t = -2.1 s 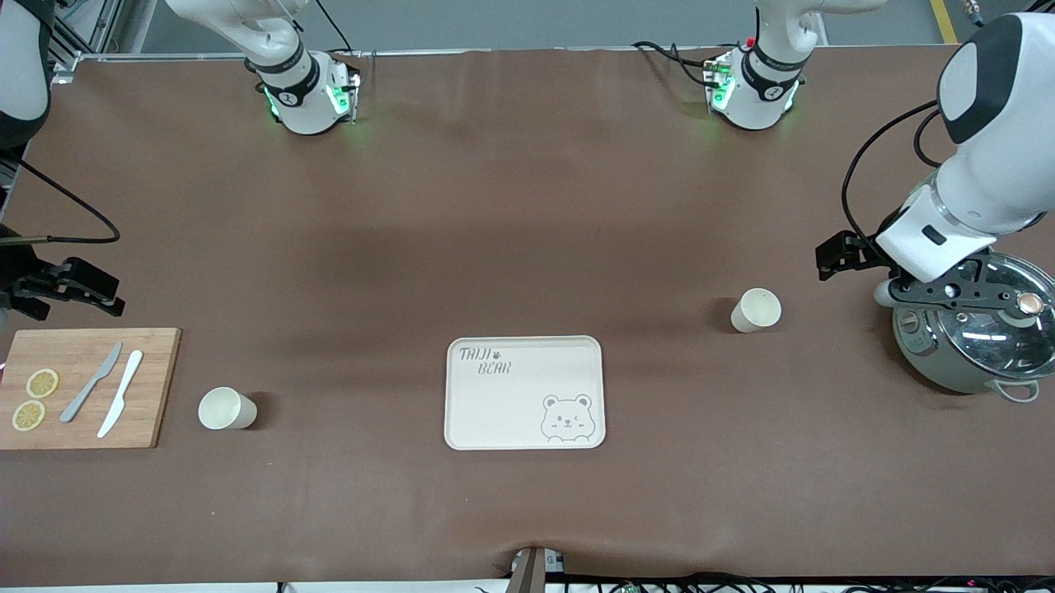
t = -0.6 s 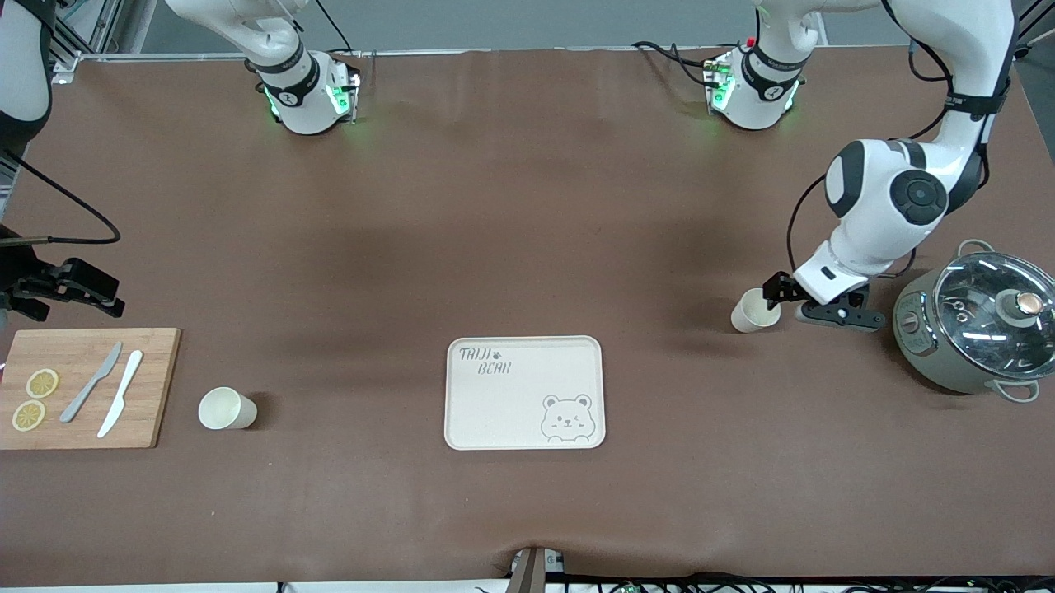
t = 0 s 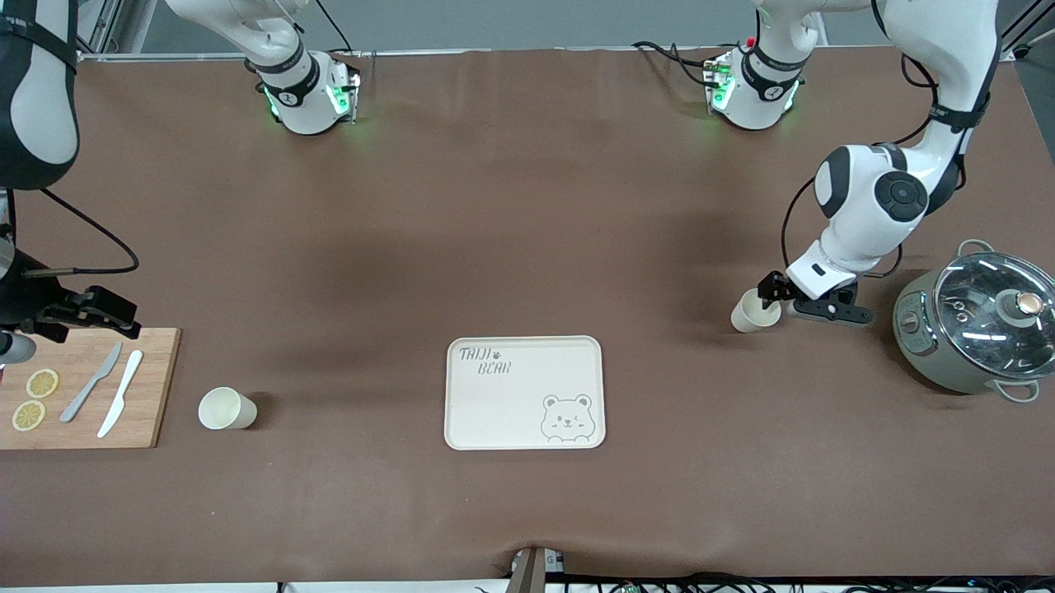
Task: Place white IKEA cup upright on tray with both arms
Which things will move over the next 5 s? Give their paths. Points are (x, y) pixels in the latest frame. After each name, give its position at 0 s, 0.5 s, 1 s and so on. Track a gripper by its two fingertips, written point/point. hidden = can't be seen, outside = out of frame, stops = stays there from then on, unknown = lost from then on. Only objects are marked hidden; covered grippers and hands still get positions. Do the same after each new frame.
white cup: (755, 310) (755, 310) (755, 310) (748, 323) (694, 337) (633, 352) (575, 366) (570, 374) stops
robot's left gripper: (766, 306)/(811, 314) (753, 311)/(797, 319) (749, 317)/(773, 321) (755, 333)/(757, 333) (698, 340)/(700, 340) (610, 351)/(612, 350) (584, 369)/(586, 369) (579, 377)/(581, 377) (576, 380)/(578, 379) stops
robot's right gripper: (69, 336)/(136, 333) (99, 375)/(161, 367) (118, 404)/(176, 395) (147, 414)/(200, 406) (163, 419)/(214, 411) (171, 424)/(220, 415) (179, 424)/(226, 416) (184, 424)/(230, 417) (190, 424)/(229, 418) (213, 422)/(216, 422) (223, 420)/(225, 420)

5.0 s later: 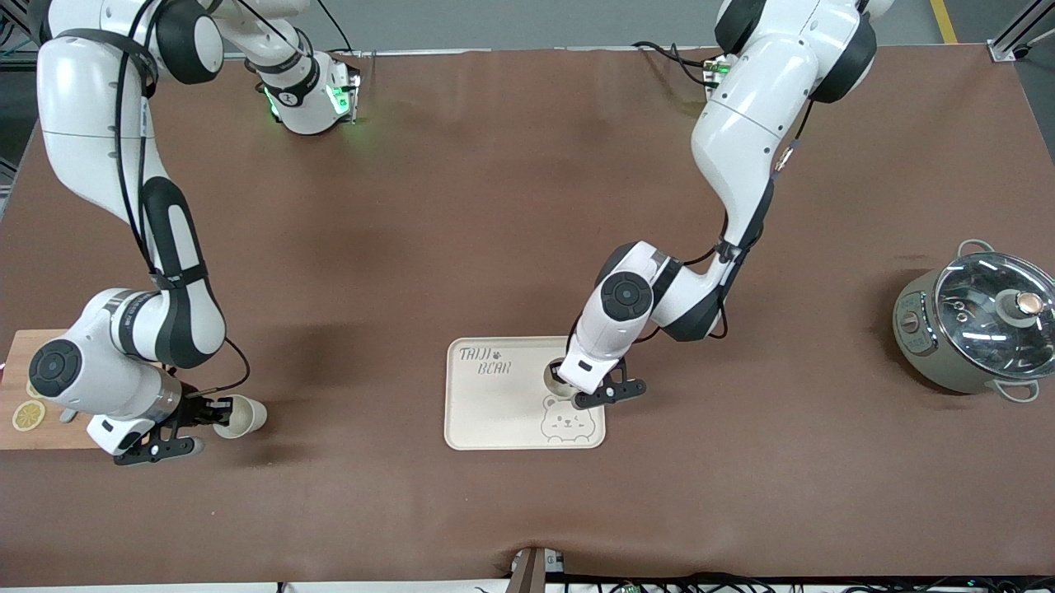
white cup: (239, 415) (271, 403) (342, 388) (417, 377) (464, 376) (484, 376) stops
robot's left gripper: (571, 381)/(580, 379) (565, 375)/(604, 366) (613, 372)/(662, 361) (771, 382)/(827, 385) (835, 370)/(893, 383) (829, 318)/(889, 331) (840, 294)/(902, 306) (833, 279)/(897, 292) (825, 274)/(888, 284) (773, 261)/(835, 268) (798, 256)/(864, 266)
robot's right gripper: (222, 421)/(224, 421) (243, 403)/(245, 403) (334, 384)/(336, 384) (405, 372)/(407, 373) (457, 371)/(459, 371) (469, 371)/(470, 372) (473, 379)/(474, 379) (477, 381)/(479, 381) (474, 382)/(476, 383) (465, 380)/(486, 384) (451, 373)/(497, 382)

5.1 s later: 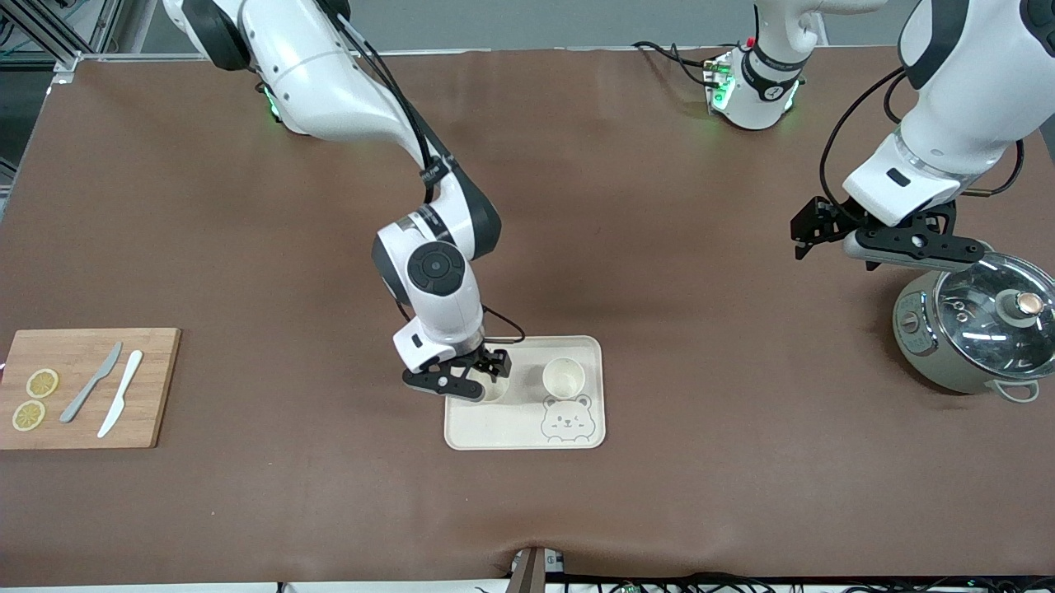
robot's left gripper: (799, 255)/(864, 265) (801, 254)/(866, 264) (801, 254)/(866, 264) (801, 252)/(866, 262) (803, 252)/(867, 262) (803, 252)/(867, 262) (803, 252)/(867, 262) (823, 239)/(889, 249) (824, 236)/(890, 246) (816, 232)/(880, 243) (814, 217)/(878, 227)
robot's right gripper: (446, 367)/(493, 376) (348, 342)/(404, 347) (170, 329)/(232, 326) (103, 325)/(167, 321) (51, 301)/(117, 299) (21, 290)/(88, 295) (19, 292)/(87, 297) (10, 292)/(78, 297) outside/(69, 297) stops

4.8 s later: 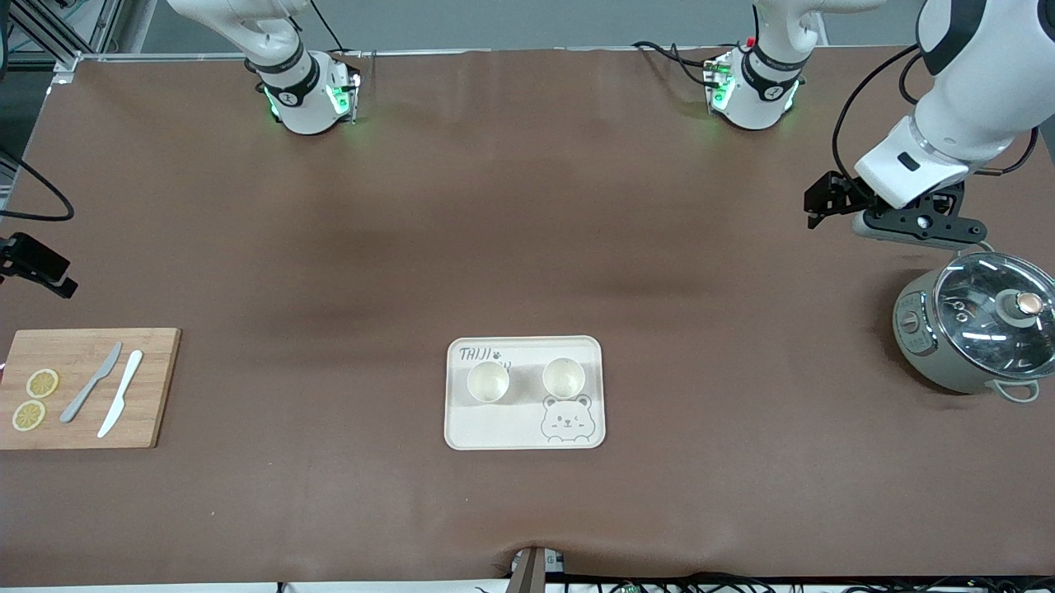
robot's left gripper: (812, 224)/(875, 234) (819, 206)/(883, 215) (840, 203)/(905, 208) (841, 202)/(906, 207) (846, 193)/(912, 198) (850, 194)/(915, 198) (855, 195)/(919, 198) (867, 195)/(931, 200) (910, 221)/(976, 228) (907, 249)/(973, 255) (920, 265)/(986, 270)
robot's right gripper: (2, 286)/(71, 292) (1, 286)/(70, 292) outside/(62, 292) outside/(54, 285) outside/(48, 283) stops

